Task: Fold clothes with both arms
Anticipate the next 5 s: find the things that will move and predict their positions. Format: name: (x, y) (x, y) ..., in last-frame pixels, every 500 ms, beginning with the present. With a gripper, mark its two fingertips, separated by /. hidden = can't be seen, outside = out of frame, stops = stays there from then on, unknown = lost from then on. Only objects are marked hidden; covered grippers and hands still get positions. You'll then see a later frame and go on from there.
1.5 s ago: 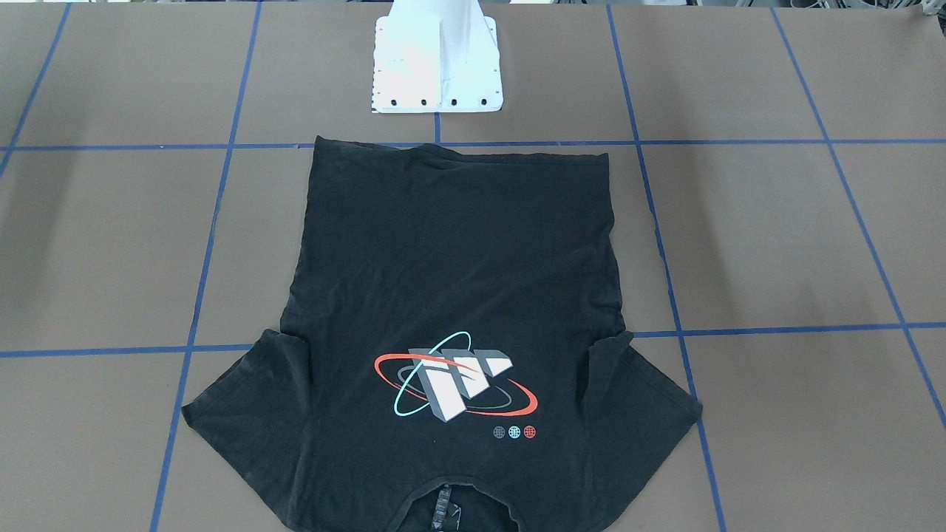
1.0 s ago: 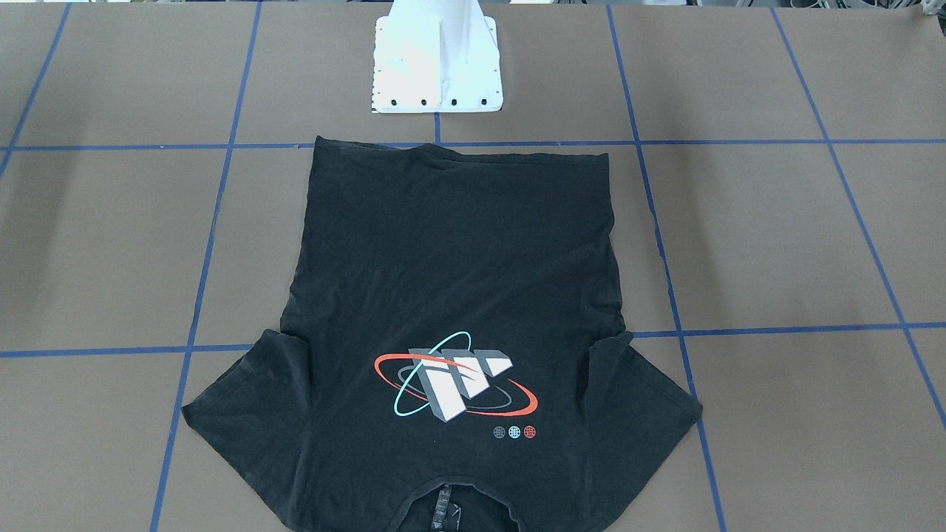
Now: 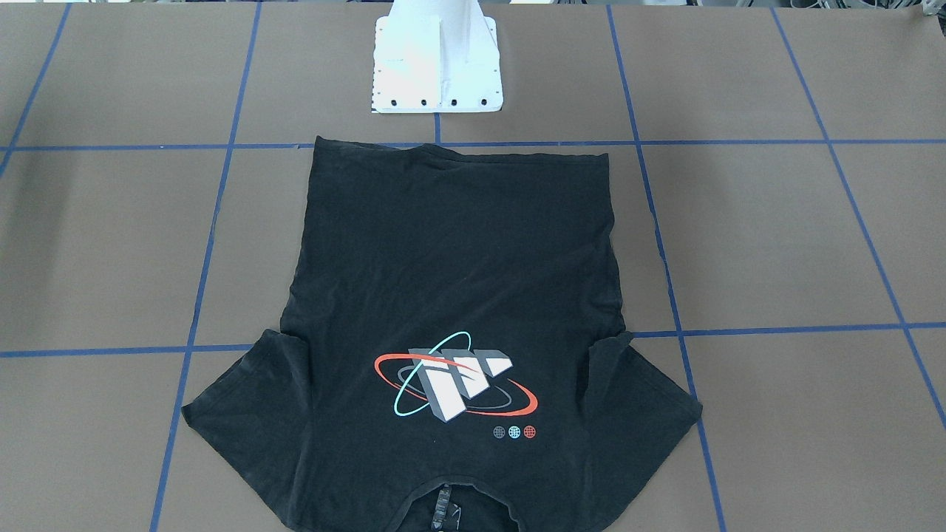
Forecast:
robot's right gripper: outside outside (31, 318)/outside (130, 344)/(67, 366) (173, 387)/(115, 408) (202, 392)/(149, 412) (210, 397)/(170, 412) (198, 408)/(180, 415) (193, 410)/(182, 415) (192, 415)/(191, 415) (232, 419)/(231, 420)

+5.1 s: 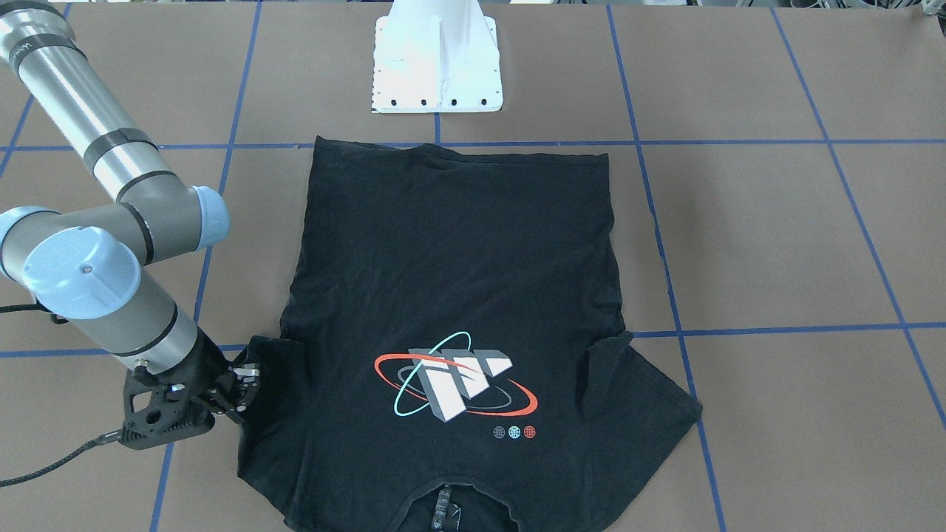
robot's left gripper: outside outside outside outside outside (940, 333)/(879, 314) (845, 379)/(790, 370) (761, 406)/(708, 403) (728, 414)/(679, 413) (711, 415)/(680, 414) (709, 414)/(684, 413)
robot's right gripper: (240, 418)/(239, 418) (328, 404)/(327, 404) (362, 412)/(362, 412) (380, 409)/(374, 409) (394, 401)/(344, 407) (315, 372)/(248, 385) (164, 352)/(93, 372) (95, 336)/(28, 358) stops

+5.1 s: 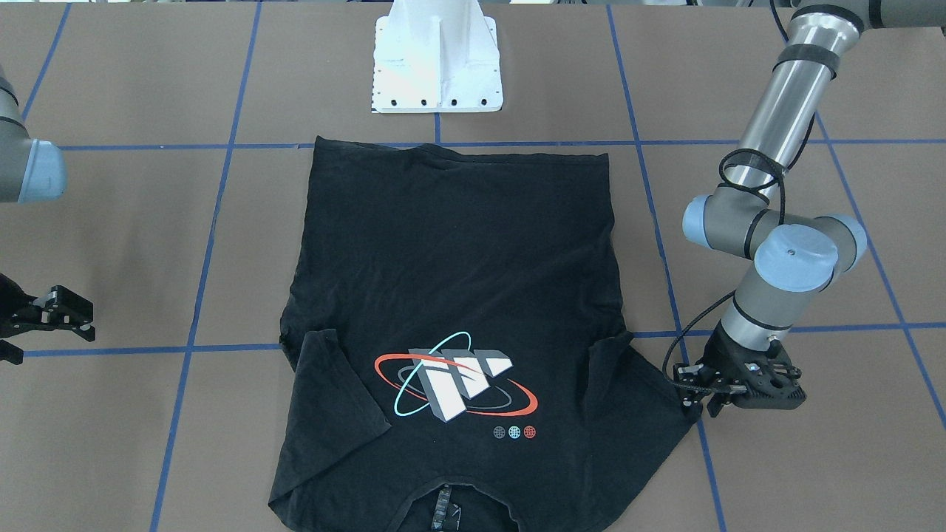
robot's left gripper: (709, 414)/(684, 413) (706, 413)/(688, 412) (697, 413)/(696, 413) (694, 419)/(693, 419) (630, 423)/(630, 423) (545, 407)/(544, 407) (533, 410)/(530, 411) (567, 380)/(517, 386) (625, 294)/(575, 290) (634, 226)/(588, 218) (610, 170)/(568, 163)
robot's right gripper: (91, 337)/(25, 358) (92, 337)/(26, 358) (93, 337)/(26, 359) (94, 338)/(28, 359) (94, 338)/(28, 359) (94, 338)/(28, 360) (96, 338)/(29, 360) (126, 332)/(62, 350) (204, 269)/(147, 281) (274, 176)/(223, 184) (299, 124)/(251, 130)

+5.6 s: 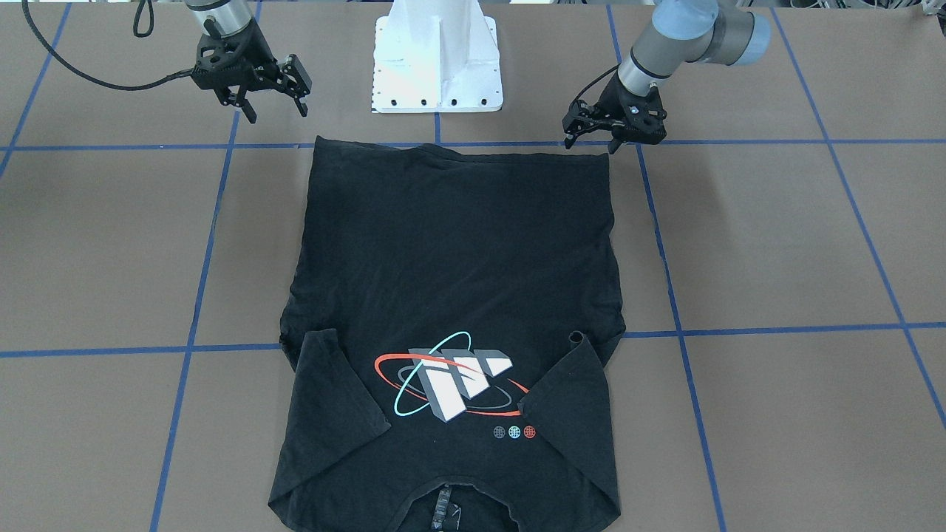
robot's left gripper: (607, 154)/(567, 148) (608, 158)/(571, 153) (603, 160)/(575, 157) (588, 157)/(587, 156) stops
robot's right gripper: (304, 116)/(257, 122) (304, 116)/(257, 122) (305, 115)/(258, 122) (305, 115)/(258, 122) (307, 114)/(260, 121) (322, 115)/(277, 119) (335, 131)/(296, 133) (328, 139)/(309, 141) (325, 143)/(309, 144) (328, 146)/(312, 147) (328, 148)/(318, 149)

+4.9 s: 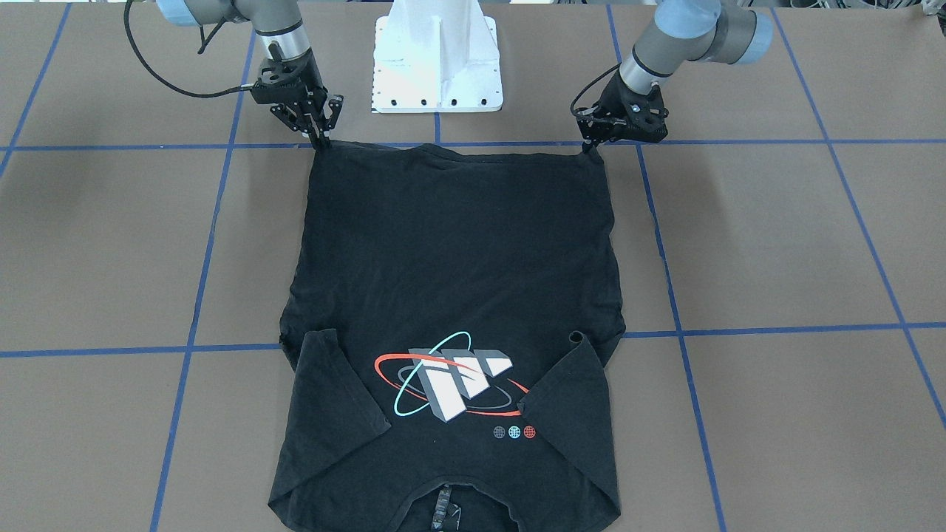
black printed T-shirt: (451, 347) (451, 346) (451, 322) (451, 295) (451, 269) (452, 296) (452, 315) (452, 326) (450, 331) stops
robot's left gripper: (585, 153)/(585, 153) (584, 149)/(583, 149) (583, 95)/(582, 95) (579, 32)/(579, 32) (590, 99)/(590, 99) (625, 168)/(624, 168) (630, 200)/(630, 200) (626, 254)/(626, 254) (624, 297)/(623, 297) (617, 344)/(616, 345) (612, 361)/(611, 361)
robot's right gripper: (330, 148)/(316, 149) (325, 144)/(324, 144) (314, 97)/(313, 97) (309, 53)/(309, 53) (298, 91)/(297, 91) (289, 153)/(288, 153) (279, 168)/(278, 168) (275, 216)/(274, 216) (268, 290)/(268, 290) (266, 353)/(265, 352) (252, 372)/(251, 372)

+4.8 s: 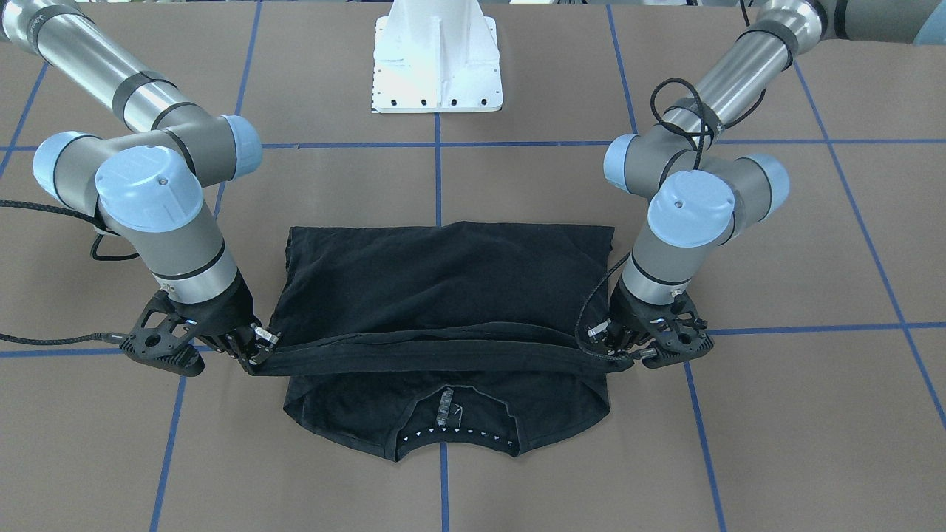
black printed T-shirt: (448, 335) (448, 337) (449, 338) (449, 340) (449, 340) (449, 340) (449, 340) (449, 340) (451, 339) (454, 338) (493, 356)
robot's left gripper: (611, 358)/(611, 358) (614, 363)/(613, 363) (632, 371)/(623, 372) (679, 332)/(624, 322) (670, 286)/(620, 270) (632, 254)/(591, 239) (619, 252)/(593, 243) (608, 247)/(591, 241) (604, 243)/(591, 239) (607, 241)/(606, 240) (673, 289)/(672, 288)
robot's right gripper: (256, 368)/(255, 368) (252, 372)/(250, 372) (266, 374)/(239, 368) (285, 359)/(226, 353) (276, 338)/(216, 338) (280, 332)/(220, 333) (283, 329)/(224, 331) (283, 329)/(224, 330) (284, 328)/(224, 330) (287, 325)/(227, 328) (293, 321)/(234, 324)

